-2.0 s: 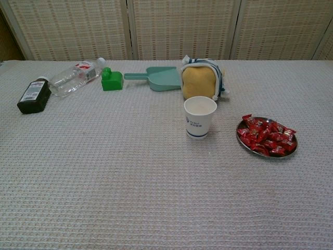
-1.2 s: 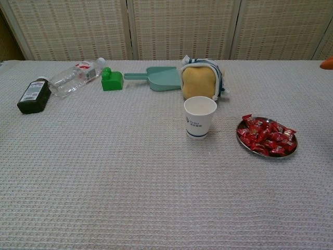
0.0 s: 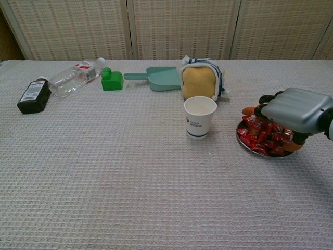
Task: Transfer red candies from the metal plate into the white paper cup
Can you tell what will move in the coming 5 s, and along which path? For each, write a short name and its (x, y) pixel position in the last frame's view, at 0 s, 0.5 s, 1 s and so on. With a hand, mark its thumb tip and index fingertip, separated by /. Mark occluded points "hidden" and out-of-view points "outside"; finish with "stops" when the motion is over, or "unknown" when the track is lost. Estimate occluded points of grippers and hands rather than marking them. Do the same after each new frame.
red wrapped candy: (263, 135) (263, 135) (263, 136) (262, 137) (263, 138) (262, 135) (262, 122) (244, 91) (214, 92) (201, 95) hidden
red wrapped candy: (260, 149) (259, 149) (258, 149) (257, 149) (255, 148) stops
five-fingered robot hand: (283, 147)/(243, 112) (283, 148)/(250, 124) (281, 146)/(251, 128) (279, 146)/(253, 131) (275, 146)/(254, 134) (271, 142)/(254, 132) (262, 128)/(257, 121) (242, 98)/(238, 92) (213, 98)/(208, 93) (203, 103)/(194, 94) (221, 111)/(198, 88)

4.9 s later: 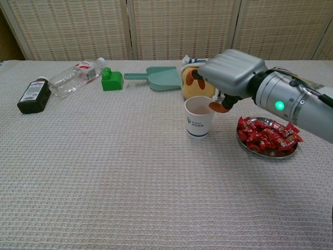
red wrapped candy: (255, 137) (255, 137) (255, 137) (257, 140) (259, 142) (260, 144) (259, 143) (260, 131) (243, 108) (205, 100) (200, 110)
red wrapped candy: (261, 126) (261, 126) hidden hidden hidden hidden hidden hidden (269, 130) stops
red wrapped candy: (242, 135) (242, 135) (242, 135) (244, 140) (246, 142) (247, 143) (247, 143) (247, 142) (244, 136) stops
red wrapped candy: (253, 146) (253, 146) (253, 147) (256, 149) (259, 151) (260, 151) (259, 150) (257, 139) stops
five-fingered robot hand: (209, 105)/(189, 84) (270, 136)/(233, 101) (270, 153)/(242, 128) (268, 152)/(246, 135) (267, 150)/(249, 139) (267, 150)/(252, 141) (266, 148)/(253, 140) (264, 135)/(255, 129) (244, 114)/(237, 108) (206, 105)/(199, 98) (212, 115)/(201, 103)

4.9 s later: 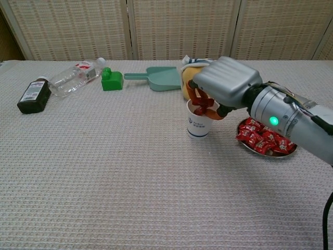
red wrapped candy: (269, 130) (269, 130) (269, 130) (269, 130) (264, 130) (262, 132) (260, 133) (260, 134) (259, 133) (259, 126) (248, 109)
red wrapped candy: (243, 136) (243, 136) (243, 136) (244, 136) (243, 135) (242, 135) (240, 134) (239, 135) (236, 136) stops
red wrapped candy: (254, 140) (254, 140) (254, 140) (255, 140) (254, 139) (253, 139) (250, 139) (248, 139) (242, 143) (237, 146) (237, 146)
five-fingered robot hand: (204, 112)/(196, 103) (244, 126)/(221, 101) (279, 141)/(244, 103) (288, 150)/(251, 116) (277, 146)/(251, 125) (272, 144)/(251, 129) (268, 143)/(251, 131) (266, 143)/(252, 132) (263, 141)/(254, 133) (260, 134)/(255, 127) (245, 116)/(243, 108)

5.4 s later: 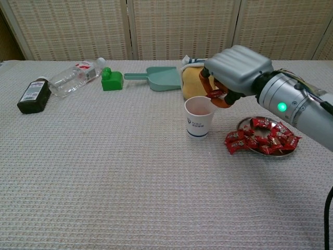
red wrapped candy: (215, 94) (203, 99) (197, 94) (196, 92) (203, 103) (202, 112) stops
red wrapped candy: (263, 141) (263, 141) (263, 141) (263, 141) (263, 141) (263, 141) (263, 141) (263, 141) (263, 143) (265, 146) (266, 147)
five-fingered robot hand: (211, 101)/(210, 93) (204, 107)/(198, 98) (206, 109)/(192, 92) (211, 112)/(191, 90) (217, 118)/(194, 94) (222, 117)/(195, 86) (252, 129)/(226, 100) (276, 150)/(251, 126) (274, 154)/(254, 137) (271, 153)/(258, 141) (270, 152)/(263, 142)

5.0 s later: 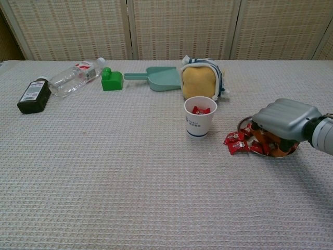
red wrapped candy: (266, 147) (251, 123) (213, 102) (198, 107) stops
red wrapped candy: (234, 138) (234, 138) (234, 138) (234, 138) (234, 138) (234, 138) (234, 138) (234, 138) (233, 139) (236, 141) (240, 141)
five-fingered robot hand: (270, 152)/(263, 142) (252, 127)/(250, 120) (213, 106)/(212, 99) (200, 112)/(193, 101) (204, 107)/(191, 89) (226, 113)/(209, 94) (252, 139)/(231, 120) (241, 148)/(222, 129) (241, 151)/(224, 136) (241, 152)/(229, 141) (241, 151)/(233, 142)

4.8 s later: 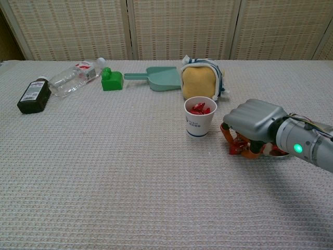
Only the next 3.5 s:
red wrapped candy: (239, 142) (241, 140) (232, 115) (208, 103) (198, 103) (200, 107) stops
red wrapped candy: (238, 148) (239, 145) (228, 120) (204, 107) (194, 104) (199, 102) stops
five-fingered robot hand: (241, 152)/(232, 144) (241, 151)/(234, 141) (229, 127)/(223, 116) (205, 114)/(200, 103) (196, 111)/(188, 97) (201, 108)/(186, 86) (205, 102)/(186, 70) (262, 110)/(243, 62)

